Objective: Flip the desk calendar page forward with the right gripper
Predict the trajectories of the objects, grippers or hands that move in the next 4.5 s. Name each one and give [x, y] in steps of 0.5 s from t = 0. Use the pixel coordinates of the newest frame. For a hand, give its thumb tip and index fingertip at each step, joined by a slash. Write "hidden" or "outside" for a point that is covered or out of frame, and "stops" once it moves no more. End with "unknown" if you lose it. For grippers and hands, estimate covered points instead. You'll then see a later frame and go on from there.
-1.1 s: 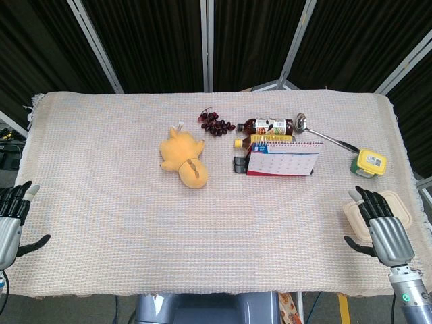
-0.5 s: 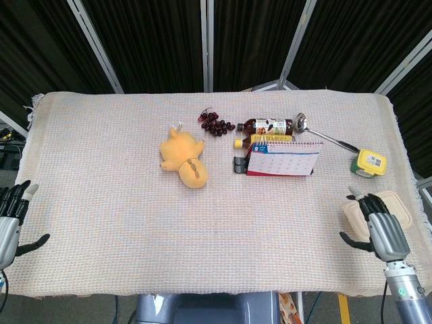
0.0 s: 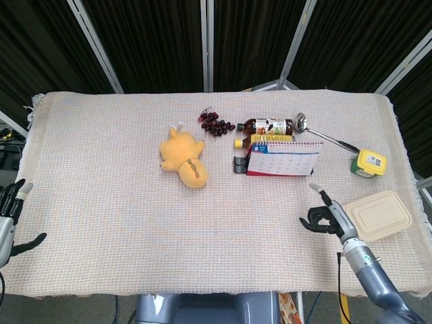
spiral desk calendar: [283, 159] [283, 159] [283, 159] [282, 158] [278, 157] [278, 154] [280, 147] [279, 147] [277, 153] [277, 153]
right robot hand: [300, 219]/[311, 185] [291, 209]/[303, 183] [290, 199]/[305, 177] [287, 190]/[301, 170] [276, 185]/[289, 164] [277, 173]/[288, 153] [296, 154]/[302, 128] [289, 147]/[304, 105] [284, 158]/[293, 117] [290, 160]/[301, 113]

